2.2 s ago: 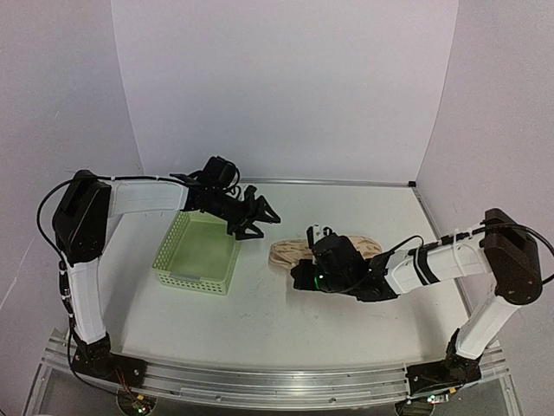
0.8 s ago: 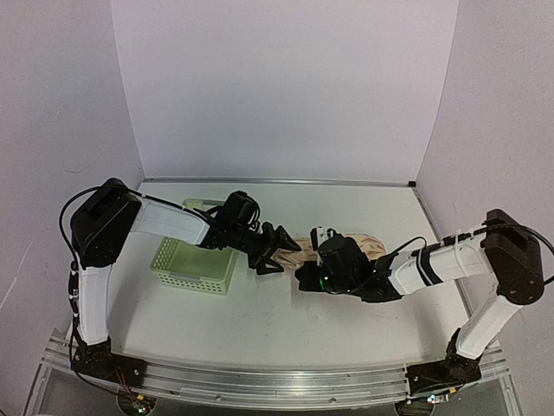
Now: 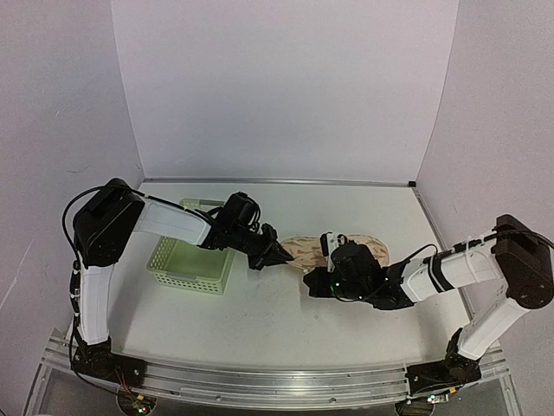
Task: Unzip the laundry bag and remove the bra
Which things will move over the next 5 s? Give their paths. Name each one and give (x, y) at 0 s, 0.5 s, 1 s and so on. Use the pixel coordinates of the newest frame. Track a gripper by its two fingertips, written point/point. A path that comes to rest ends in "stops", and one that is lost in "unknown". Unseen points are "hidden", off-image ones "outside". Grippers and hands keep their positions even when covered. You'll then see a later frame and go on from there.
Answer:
patterned beige laundry bag: (334, 254) (331, 257) (329, 259) (330, 258) (326, 259) (314, 254) (304, 248) (302, 245) (303, 244) (309, 246) (316, 248)
robot's left gripper: (290, 260)/(291, 259) (289, 253)/(289, 253) (274, 243)/(275, 243) (285, 222)/(286, 221) (282, 231)/(287, 226) (270, 226)/(284, 216) (274, 232)/(292, 220) (281, 266)/(297, 250) (295, 273)/(309, 257) (305, 264)/(306, 264) (305, 262)/(305, 262)
robot's right gripper: (305, 279)/(306, 279) (335, 278)/(336, 278) (361, 286)/(362, 286) (363, 288)/(364, 289) (354, 294)/(355, 294) (337, 285)/(338, 285) (314, 278)/(314, 278) (309, 278)/(309, 278) (307, 277)/(307, 277) (311, 282)/(312, 282) (344, 294)/(345, 294)

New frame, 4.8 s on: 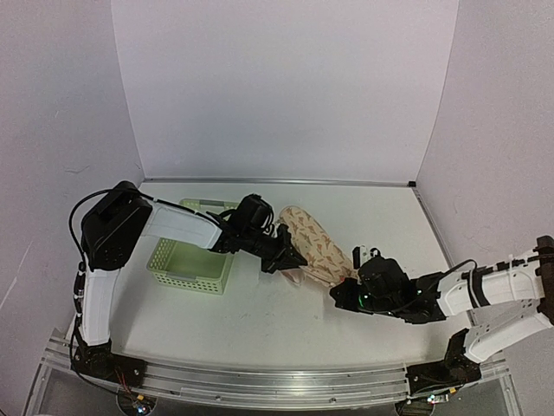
robot's left gripper: (305, 264)/(305, 263) (305, 253)/(305, 253) (298, 238)/(299, 238) (274, 238)/(287, 229) (269, 239)/(287, 229) (268, 269)/(284, 254) (277, 272)/(294, 254) (283, 279)/(298, 263) (293, 271)/(294, 269) (295, 270)/(296, 269) (291, 265)/(293, 264)
robot's right gripper: (332, 291)/(332, 291) (354, 294)/(355, 294) (324, 297)/(325, 297) (301, 291)/(302, 291) (295, 281)/(296, 281) (297, 280)/(298, 280) (300, 283)/(301, 283) (301, 282)/(302, 282) (308, 287)/(308, 287) (328, 293)/(329, 293) (340, 290)/(340, 290)

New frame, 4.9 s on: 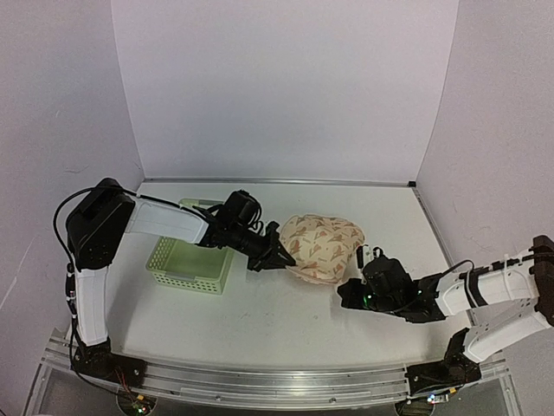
patterned beige laundry bag: (321, 248) (314, 253) (315, 256) (315, 261) stops
robot's left gripper: (292, 265)/(293, 264) (283, 271)/(284, 270) (283, 280)/(292, 275) (296, 301)/(312, 294) (303, 282)/(325, 278) (290, 202)/(309, 198) (288, 238)/(303, 237) (293, 239)/(303, 238) (291, 240)/(300, 239) (294, 242)/(301, 241) (301, 240)/(301, 240)
robot's right gripper: (340, 289)/(341, 289) (339, 289)/(354, 291) (350, 258)/(374, 263) (340, 241)/(367, 247) (337, 240)/(365, 246) (350, 242)/(377, 248) (355, 247)/(382, 253) (355, 248)/(381, 254) (356, 251)/(381, 257) stops

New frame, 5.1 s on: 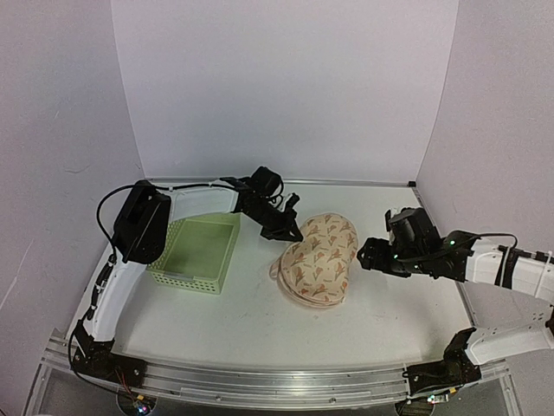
patterned beige laundry bag: (316, 261) (310, 261) (295, 256) (287, 256) (286, 258) (290, 255) (297, 254) (303, 256) (308, 259) stops
robot's left gripper: (301, 240)/(301, 240) (287, 244)/(287, 244) (276, 229)/(276, 228) (289, 201)/(289, 201) (322, 219)/(322, 219) (334, 233)/(334, 233) (339, 240)/(353, 236) (332, 213)/(355, 209) (278, 189)/(305, 189) (205, 196)/(235, 195) (194, 213)/(223, 214)
robot's right gripper: (359, 255)/(383, 261) (345, 267)/(367, 271) (329, 261)/(349, 266) (344, 241)/(365, 247) (368, 242)/(388, 249) (378, 246)/(398, 253) (383, 243)/(404, 251) (378, 240)/(400, 247) (336, 233)/(359, 238) (301, 233)/(321, 236) (297, 240)/(315, 244)

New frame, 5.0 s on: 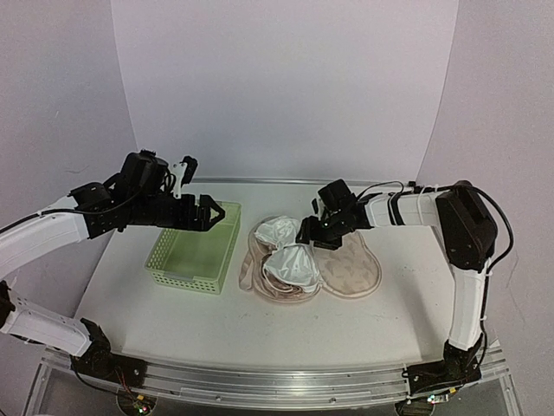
white satin bra: (288, 254) (289, 254) (294, 251) (300, 243) (302, 216) (299, 172) (290, 120) (264, 121) (236, 128) (231, 131) (224, 135)
robot's left gripper: (193, 213)/(223, 214) (193, 216)/(223, 217) (195, 220)/(225, 221) (188, 217)/(218, 218) (169, 213)/(200, 210) (150, 222)/(180, 215) (153, 244)/(182, 237) (154, 246)/(182, 239) (140, 224)/(169, 216) (147, 241)/(170, 236) (157, 242)/(167, 241)
robot's right gripper: (297, 241)/(314, 245) (294, 243)/(303, 246) (306, 237)/(307, 237) (308, 217)/(309, 218) (309, 183)/(310, 183) (310, 128)/(311, 129) (303, 68)/(304, 69) (260, 71)/(261, 72) (242, 78)/(243, 79) (236, 78)/(237, 79) (228, 79)/(228, 80)

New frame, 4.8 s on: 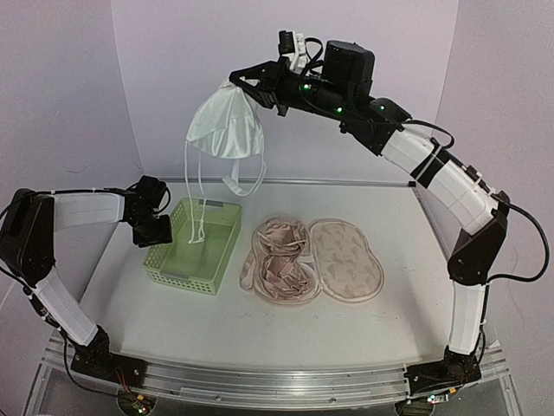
green plastic basket: (193, 247) (203, 243) (211, 252) stops
white satin bra: (226, 133) (219, 141) (214, 177) (213, 235) (216, 254) (218, 261) stops
robot's left gripper: (153, 242)/(169, 239) (169, 246)/(170, 245) (178, 256)/(179, 255) stops
robot's right gripper: (231, 79)/(232, 80) (223, 89)/(224, 90) (212, 124)/(213, 125) (212, 203)/(213, 203) (214, 228)/(221, 232) (221, 226)/(235, 232) (255, 202)/(275, 207) (296, 228)/(315, 233) (289, 250)/(306, 258) (284, 249)/(298, 257) (290, 251)/(290, 252)

